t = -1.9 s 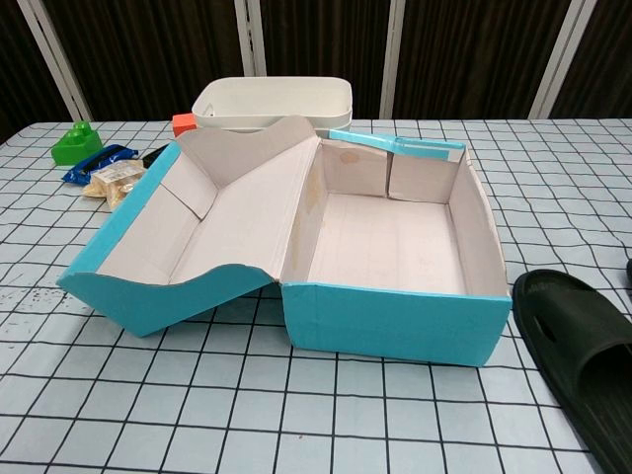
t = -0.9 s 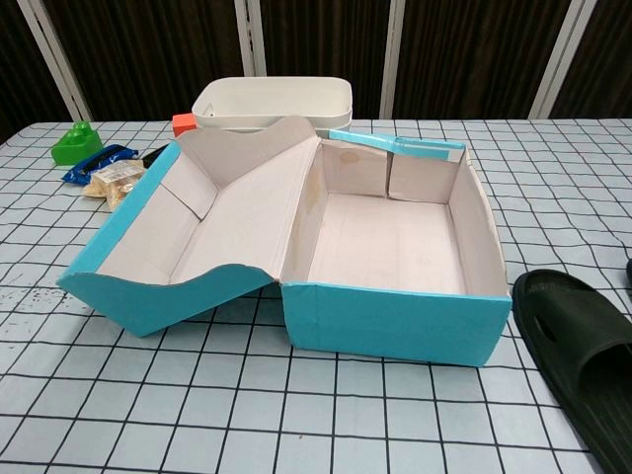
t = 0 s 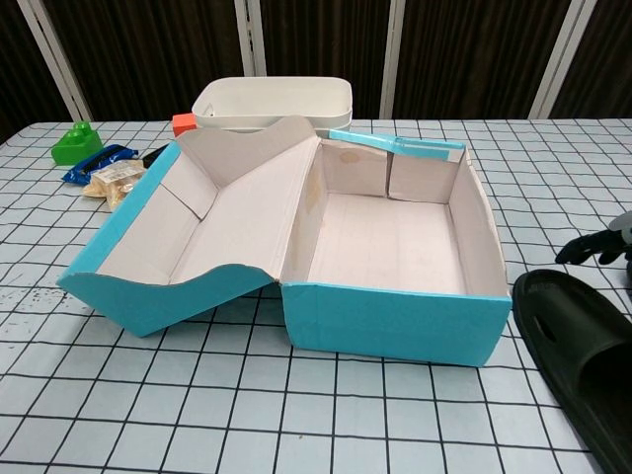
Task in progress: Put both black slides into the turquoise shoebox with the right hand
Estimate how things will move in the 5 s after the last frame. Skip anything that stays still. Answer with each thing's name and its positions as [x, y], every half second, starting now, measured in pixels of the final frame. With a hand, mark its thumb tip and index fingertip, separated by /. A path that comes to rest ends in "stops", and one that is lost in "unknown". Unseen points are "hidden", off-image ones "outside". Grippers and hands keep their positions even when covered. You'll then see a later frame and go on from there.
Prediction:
black slide sandal: [595, 370] [595, 370] [595, 370] [592, 369] [589, 360] [594, 334] [586, 266] [465, 187] [346, 133] [328, 146] [324, 168]
right robot hand: [630, 341]/[556, 261] [630, 341]/[555, 261] [630, 342]/[553, 262] [622, 344]/[565, 276] [619, 335]/[567, 270] [630, 304]/[577, 241] [618, 219]/[571, 156] [497, 137]/[469, 75] [383, 93]/[376, 29] [362, 113]/[359, 49] [354, 143]/[353, 81]

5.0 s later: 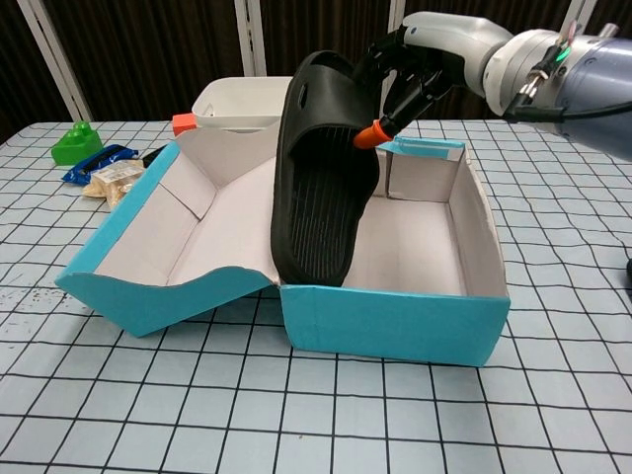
black slide sandal: [324, 168] [338, 191] [342, 209] [345, 226] [348, 235] [358, 239] [364, 241] [362, 245] [367, 249] [368, 250] [371, 258]
turquoise shoebox: [300, 243] [299, 242] [299, 243] [299, 245] [299, 249] [298, 250] [297, 252] [297, 256] [297, 265] stops
right robot hand: [354, 143]/[353, 81] [366, 164]/[363, 107] [370, 188]/[367, 132] [372, 210]/[370, 156] [373, 229]/[370, 173] [378, 244]/[376, 183] [382, 246]/[380, 187] [381, 247]/[379, 188] [389, 255]/[379, 188] [395, 253]/[377, 185] [400, 244]/[380, 184]

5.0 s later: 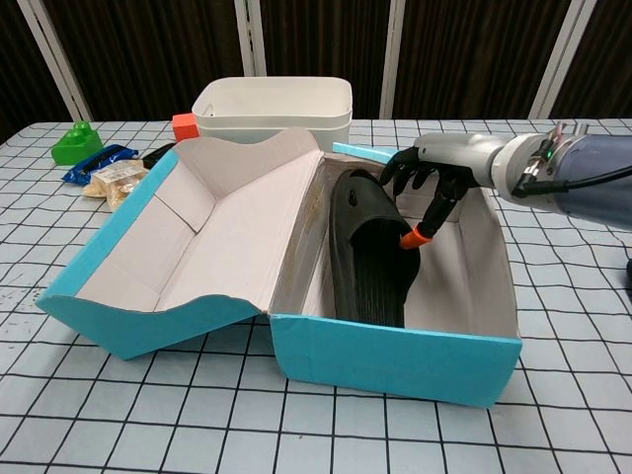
black slide sandal: [371, 258] [360, 267] stops
right robot hand: [400, 244]/[380, 184] [420, 227]/[395, 164] [559, 111]/[540, 51] outside outside outside outside outside outside outside outside

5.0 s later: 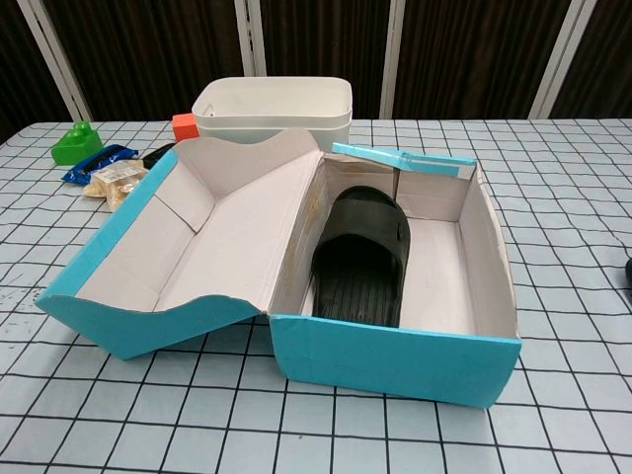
black slide sandal: [360, 267] [360, 267] [360, 267] [360, 267] [360, 267] [360, 267] [363, 263] [364, 263] [370, 262] [375, 258] [370, 267]
black slide sandal: [630, 272] [629, 276] [629, 126] [585, 64] [497, 120] [452, 174] [468, 207] [464, 237] [466, 248] [468, 254] [459, 261]
turquoise shoebox: [298, 267] [298, 267] [298, 267] [298, 267] [298, 267] [298, 267] [302, 263] [304, 264] [315, 266] [326, 264] [319, 271]
right robot hand: outside outside outside [626, 47]/[607, 5] [522, 88]/[515, 65] [466, 139]/[470, 118] [483, 203]/[490, 156] [476, 240]/[483, 186] [481, 270]/[484, 200] [488, 294]/[486, 214] [486, 305]/[477, 220]

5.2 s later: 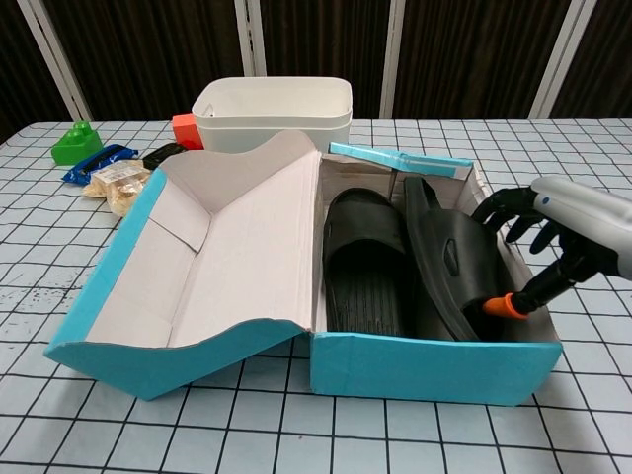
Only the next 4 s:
black slide sandal: [366, 273] [356, 274] [355, 276] [354, 278] [354, 279] [355, 281] [356, 286] stops
black slide sandal: [453, 265] [444, 264] [443, 272] [441, 275] [441, 275] [441, 283] [440, 292] stops
turquoise shoebox: [313, 276] [301, 276] [299, 278] [297, 278] [297, 279] [299, 280] [300, 285] stops
right robot hand: [483, 307]/[471, 220] [470, 301]/[455, 189] [484, 324]/[456, 200] [468, 248]/[447, 137] [417, 160]/[406, 175] [398, 220]/[392, 202] [366, 202]/[355, 214] [374, 131]/[351, 126] outside

